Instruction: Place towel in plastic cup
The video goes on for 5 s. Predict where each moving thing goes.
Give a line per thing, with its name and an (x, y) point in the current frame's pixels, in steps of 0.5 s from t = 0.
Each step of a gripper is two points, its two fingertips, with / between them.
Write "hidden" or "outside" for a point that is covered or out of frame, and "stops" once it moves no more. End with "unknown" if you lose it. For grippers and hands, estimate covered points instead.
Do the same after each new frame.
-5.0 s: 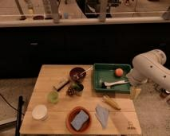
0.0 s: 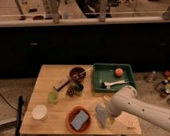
blue-grey towel: (102, 115) (102, 115) (102, 115) (101, 116) (101, 116) (101, 116) (100, 116) (100, 116) stops
robot's right gripper: (107, 128)/(105, 106) (107, 128)/(106, 107) (107, 128)/(106, 108) (108, 128)/(107, 109) (109, 128)/(108, 109) (109, 124)/(109, 112) (109, 123)/(109, 114) (109, 121)/(109, 117) (109, 122)/(109, 116) (108, 124)/(108, 116) (104, 126)/(104, 115)

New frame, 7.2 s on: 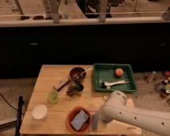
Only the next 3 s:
blue-grey towel: (96, 120) (96, 118) (97, 116) (97, 114) (97, 112) (97, 110) (97, 108)
robot's right gripper: (100, 131)/(101, 110) (99, 131)/(101, 110) (98, 125)/(99, 115) (99, 121)/(99, 119) (101, 117)/(101, 116) (102, 112)/(102, 111) (101, 110)/(101, 106)

